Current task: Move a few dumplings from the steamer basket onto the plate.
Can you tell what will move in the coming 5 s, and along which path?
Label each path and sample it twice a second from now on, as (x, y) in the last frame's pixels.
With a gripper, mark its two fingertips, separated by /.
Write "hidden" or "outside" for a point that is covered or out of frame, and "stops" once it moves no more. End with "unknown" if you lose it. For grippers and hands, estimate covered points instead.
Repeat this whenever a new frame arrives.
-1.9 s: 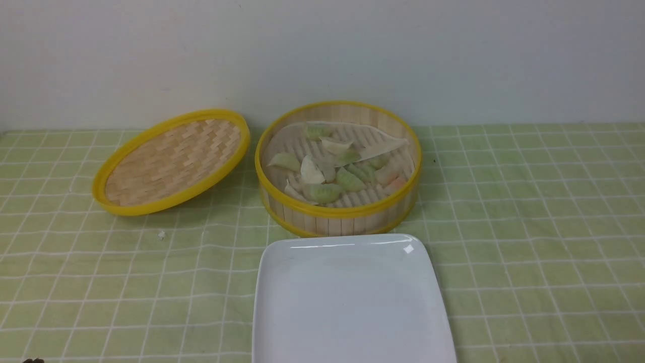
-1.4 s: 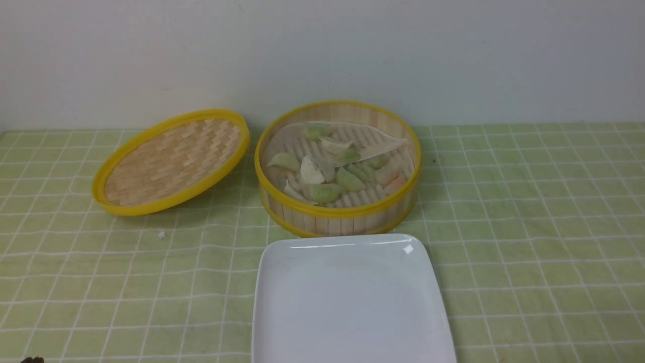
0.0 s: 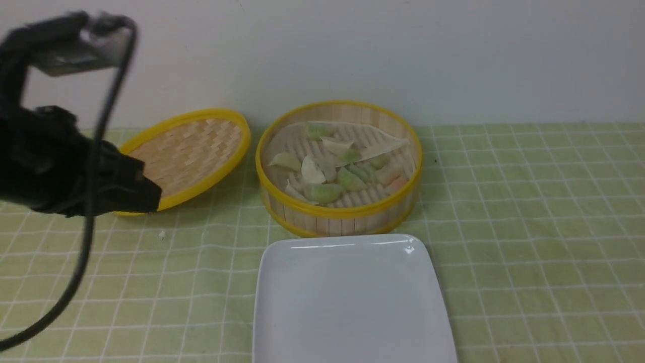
white dumpling: (294, 190) (294, 190) (294, 190) (291, 189) (289, 194) (291, 218) (299, 285) (293, 296) (290, 304) stops
pink dumpling: (388, 175) (388, 175) (388, 175) (388, 175) (388, 175) (388, 175) hidden hidden (386, 183) (387, 212) (388, 242)
robot's left gripper: (154, 199)/(154, 199) (251, 165)/(251, 165) (283, 171)/(303, 181) (297, 187)/(302, 189) (290, 124)/(291, 124) (297, 212)/(298, 212) (324, 270)/(342, 280) (253, 164)/(254, 164) (168, 206)/(168, 206) (86, 190)/(86, 190) (84, 190)/(84, 190)
robot's right gripper: outside outside outside outside outside outside (609, 236)/(609, 236) (448, 144)/(453, 142) (376, 175)/(404, 156) (374, 185)/(387, 177) (387, 121)/(388, 121)

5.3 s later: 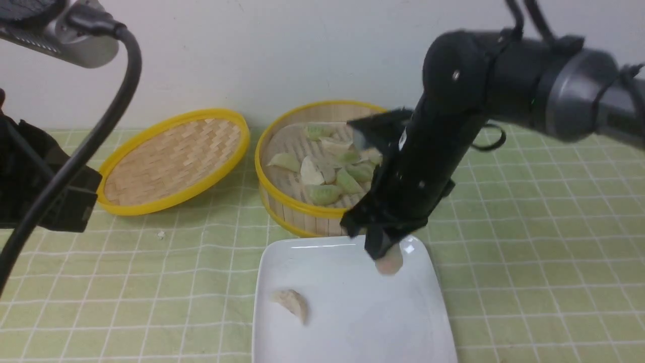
pink dumpling: (389, 259) (355, 355) (337, 338) stops
pale green dumpling: (350, 180) hidden (350, 180) (352, 183) (354, 163) (357, 144) (360, 125) (365, 221) (374, 288) stops
robot's left gripper: (86, 187)/(86, 187) (88, 183)/(88, 183) (86, 188)/(86, 188) (84, 189)/(84, 189) (76, 189)/(76, 189) (73, 187)/(73, 187) (71, 190)/(71, 190) (71, 191)/(71, 191) (74, 184)/(74, 184) (85, 161)/(85, 161) (92, 144)/(92, 144)
robot's right gripper: (374, 245)/(376, 244) (344, 199)/(373, 187) (357, 161)/(383, 150) (344, 182)/(364, 174) (343, 194)/(359, 188) (351, 179)/(359, 176) (349, 131)/(359, 128) (359, 261)/(369, 257) (351, 273)/(378, 261) (475, 107)/(476, 107) outside

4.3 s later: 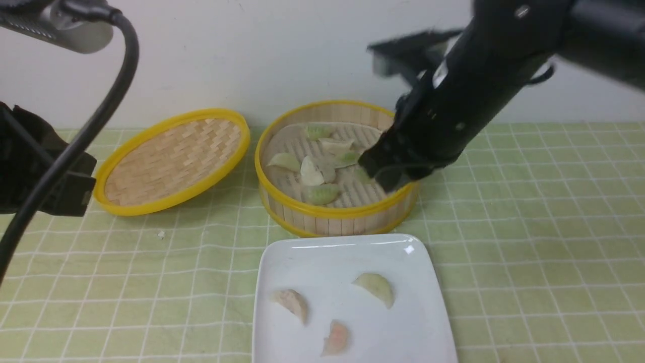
robot's left gripper: (81, 170)/(81, 170) (88, 153)/(88, 153) (99, 142)/(99, 142) outside outside outside outside stops
robot's right gripper: (384, 187)/(393, 183) outside outside outside outside outside outside outside outside outside outside

